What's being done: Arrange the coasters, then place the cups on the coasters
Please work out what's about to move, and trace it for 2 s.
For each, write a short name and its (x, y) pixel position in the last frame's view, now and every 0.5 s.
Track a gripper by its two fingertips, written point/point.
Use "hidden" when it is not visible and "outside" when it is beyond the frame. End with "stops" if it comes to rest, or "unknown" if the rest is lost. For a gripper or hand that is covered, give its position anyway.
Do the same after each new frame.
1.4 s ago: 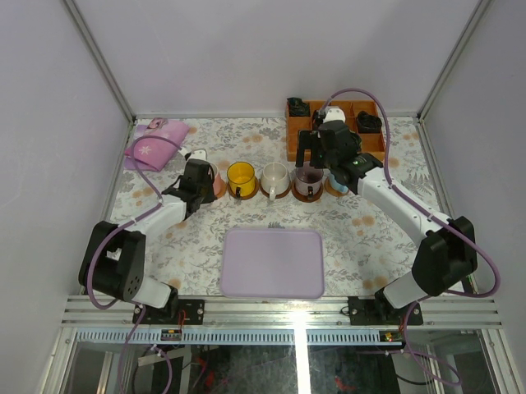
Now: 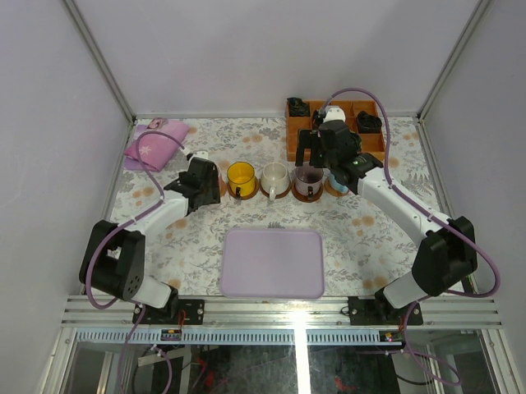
robot's left gripper: (195, 197)/(213, 196) (191, 199)/(210, 197) (189, 199)/(210, 197) (176, 168)/(207, 163) (128, 175)/(157, 161)
robot's right gripper: (297, 154)/(325, 153) (296, 155)/(324, 153) (296, 154)/(324, 153) (334, 145)/(362, 151) (395, 152)/(420, 170)

